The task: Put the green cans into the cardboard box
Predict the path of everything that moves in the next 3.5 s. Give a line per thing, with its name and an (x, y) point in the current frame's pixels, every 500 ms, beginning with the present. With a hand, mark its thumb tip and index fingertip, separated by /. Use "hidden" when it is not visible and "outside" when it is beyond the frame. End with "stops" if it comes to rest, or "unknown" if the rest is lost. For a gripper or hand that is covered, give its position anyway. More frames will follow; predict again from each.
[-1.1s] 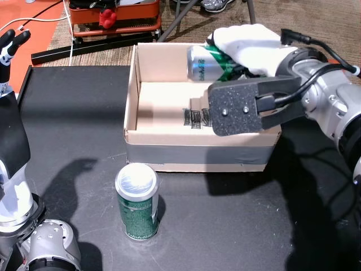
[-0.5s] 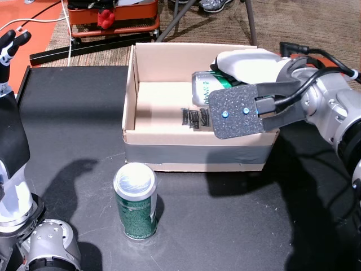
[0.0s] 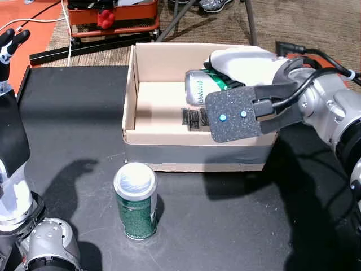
green soda can: (223, 87) (193, 91) (176, 92) (176, 91) (183, 91) (175, 91) (173, 92) (177, 92)
left robot hand: (0, 164)/(28, 33) (0, 164)/(28, 32) (0, 164)/(29, 32) (0, 164)/(29, 32) (0, 164)/(28, 33) (1, 160)/(34, 34) (5, 126)/(56, 44) (66, 99)/(90, 42)
right robot hand: (228, 100)/(205, 65) (224, 96)/(197, 64) (219, 81)/(197, 59) (213, 60)/(201, 51) (224, 52)/(216, 41) outside outside outside

